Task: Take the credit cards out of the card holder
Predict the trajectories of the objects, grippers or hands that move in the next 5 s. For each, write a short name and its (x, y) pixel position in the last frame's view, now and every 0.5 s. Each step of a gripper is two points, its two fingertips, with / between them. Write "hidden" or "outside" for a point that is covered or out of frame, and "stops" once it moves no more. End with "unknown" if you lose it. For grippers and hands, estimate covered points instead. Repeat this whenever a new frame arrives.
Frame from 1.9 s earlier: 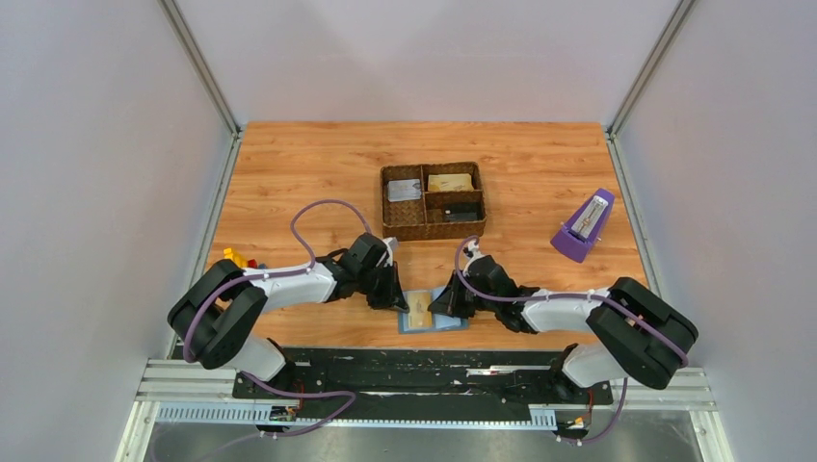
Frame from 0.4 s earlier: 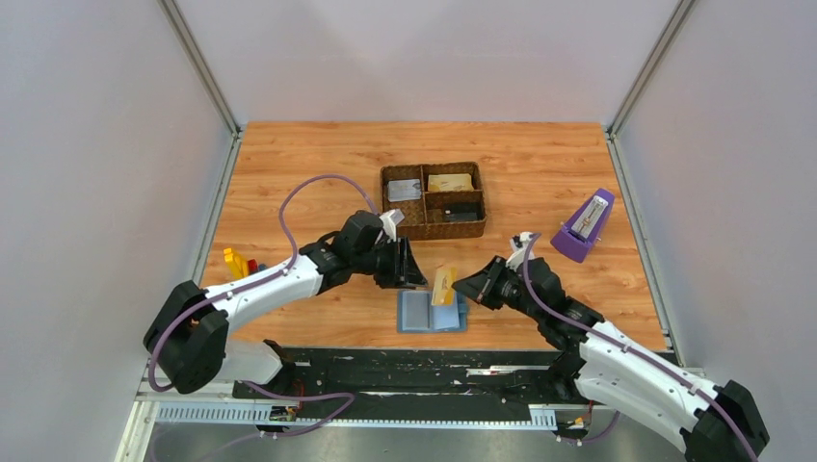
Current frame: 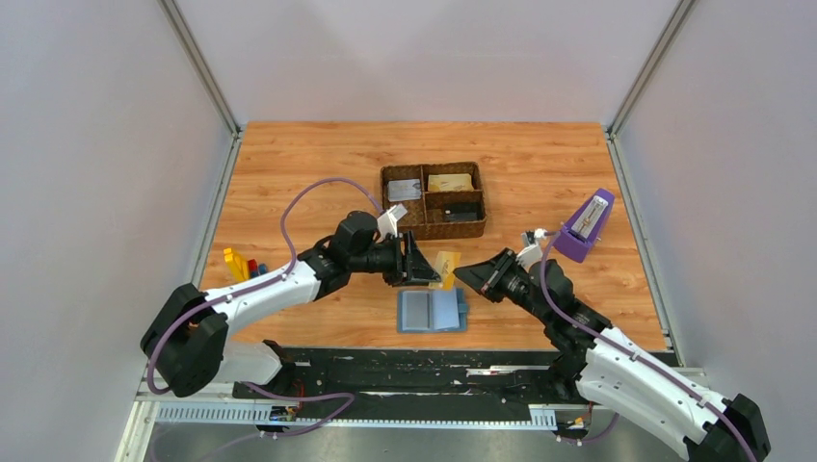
gold credit card: (446, 269) (443, 265) (438, 286) (438, 290) (443, 271) (451, 235) (456, 185) (451, 175) (452, 174) (458, 174) (461, 177)
robot's left gripper: (430, 282)/(440, 278) (437, 278)/(437, 278) (428, 297)/(428, 297) (428, 302)/(428, 302) (423, 295)/(428, 296) (390, 267)/(404, 268) (375, 269)/(391, 273) stops
robot's right gripper: (455, 270)/(455, 271) (456, 271)/(459, 272) (455, 251)/(462, 248) (448, 277)/(452, 274) (451, 274)/(451, 274) (464, 227)/(464, 227) (470, 174)/(470, 174) (465, 167)/(466, 168) (464, 166)/(465, 166) (472, 167)/(473, 168) (473, 168)/(475, 169)

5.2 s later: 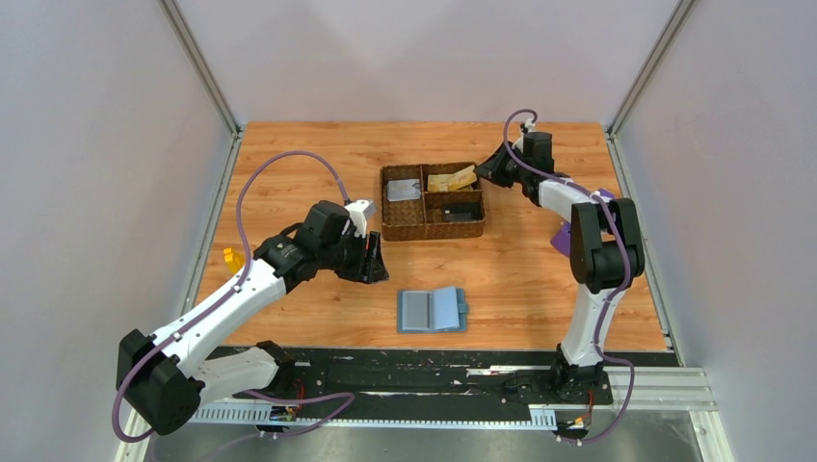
robot's left gripper: (372, 273)/(388, 276) (372, 273)/(389, 276) (378, 280)/(394, 281) (346, 255)/(364, 256) (334, 258)/(353, 258) (334, 262)/(353, 262) (348, 272)/(366, 272) (368, 286)/(383, 285) (380, 292)/(394, 290) (392, 295)/(403, 292) (402, 296)/(404, 296)
robot's right gripper: (478, 169)/(480, 171) (488, 157)/(493, 161) (458, 229)/(468, 233) (411, 291)/(434, 293) (403, 302)/(430, 304) (406, 306)/(430, 307) (407, 305)/(426, 306) (407, 304)/(425, 306) (410, 304)/(427, 306) stops

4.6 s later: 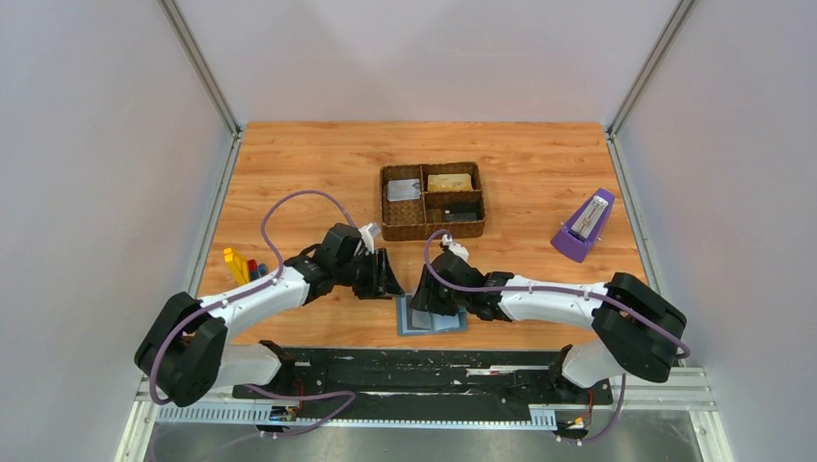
black credit card: hidden (415, 313) (415, 313) (415, 313) (415, 313) (416, 313) (417, 313) (417, 313) (418, 312) (430, 308) (437, 297)
robot's left gripper: (393, 295)/(404, 293) (406, 297)/(407, 297) (424, 304)/(425, 304) (440, 302)/(441, 302) (418, 301)/(418, 300) (408, 304)/(408, 304) (407, 308)/(407, 308) (407, 309)/(407, 309) (407, 309)/(407, 309) (408, 310)/(408, 310) (406, 299)/(414, 297)
robot's right gripper: (411, 304)/(425, 306) (415, 302)/(427, 304) (415, 297)/(434, 301) (430, 293)/(440, 295) (426, 308)/(433, 309) (423, 313)/(430, 314) (422, 313)/(429, 314) (422, 313)/(429, 314) (427, 313)/(428, 313) (439, 307)/(439, 307) (445, 295)/(446, 295)

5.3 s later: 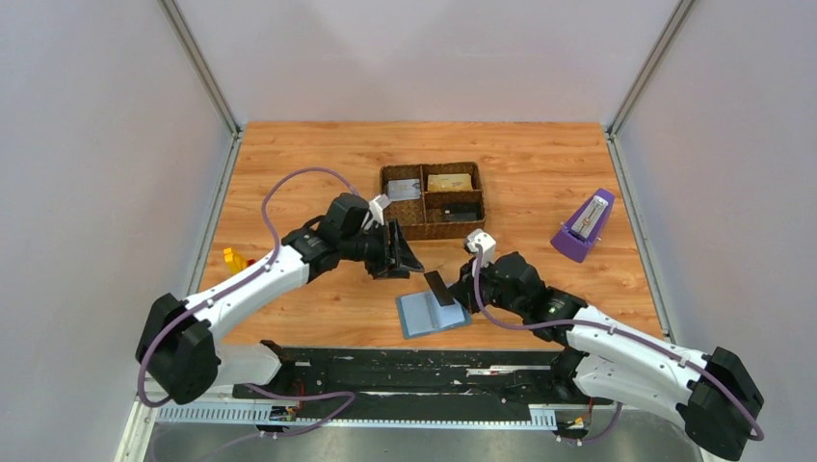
black credit card: (439, 288) (434, 285) (432, 283) (432, 280) (433, 278) (433, 246) (436, 211) (446, 208) stops
robot's left gripper: (409, 273)/(422, 267) (410, 274)/(422, 262) (413, 278)/(420, 268) (420, 273)/(420, 273) (418, 273)/(418, 273) (418, 241)/(418, 241) (424, 206)/(424, 206) (439, 205)/(439, 205) (444, 208)/(444, 208) (449, 210)/(449, 210) (453, 207)/(453, 207)
robot's right gripper: (447, 290)/(448, 289) (439, 293)/(440, 292) (438, 288)/(438, 287) (437, 293)/(438, 290) (437, 312)/(453, 281) (429, 307)/(458, 277) (451, 265)/(486, 258) (459, 258)/(496, 254) stops

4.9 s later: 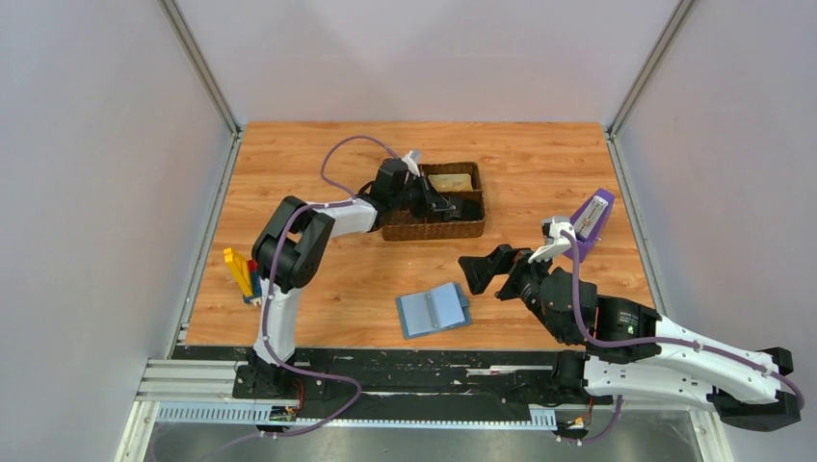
robot's left gripper: (452, 207)/(452, 207) (454, 206)/(455, 206) (451, 209)/(457, 207) (449, 208)/(457, 205) (450, 203)/(457, 200) (415, 206)/(424, 204) (362, 253)/(373, 250) (352, 259)/(362, 257) (356, 266)/(366, 263) (366, 278)/(374, 275) (384, 285)/(391, 282)
robot's right gripper: (461, 259)/(498, 256) (463, 257)/(500, 255) (467, 255)/(504, 254) (467, 257)/(504, 256) (455, 262)/(494, 261) (428, 285)/(465, 281) (413, 320)/(447, 313) (406, 323)/(434, 315) (410, 320)/(427, 315) (414, 312)/(424, 311) (416, 311)/(421, 310)

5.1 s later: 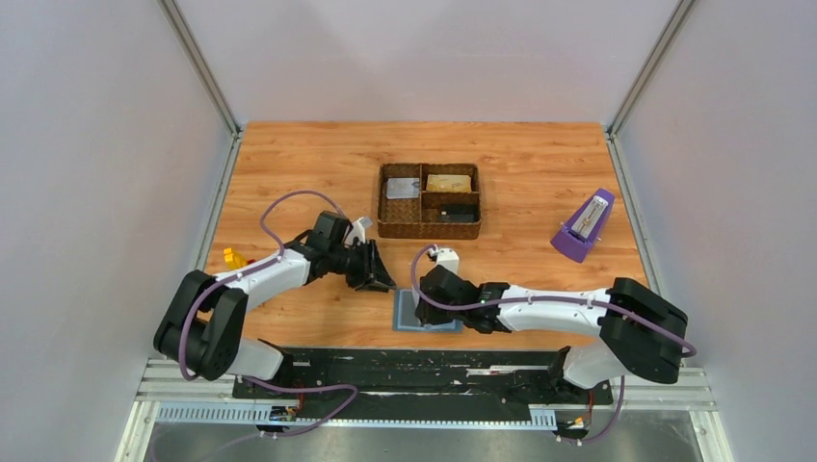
robot's left gripper: (388, 288)/(395, 285) (391, 291)/(398, 288) (392, 292)/(398, 289) (391, 291)/(397, 288) (381, 287)/(387, 284) (378, 288)/(385, 285) (378, 290)/(384, 288) (382, 290)/(388, 288) (394, 290)/(399, 288) (401, 292)/(405, 291) (408, 300)/(408, 300)
robot's right gripper: (417, 312)/(424, 311) (431, 311)/(442, 311) (447, 310)/(460, 311) (415, 299)/(436, 299) (407, 308)/(430, 307) (405, 309)/(428, 308) (405, 309)/(428, 308) (407, 309)/(425, 308) (410, 309)/(425, 308) stops

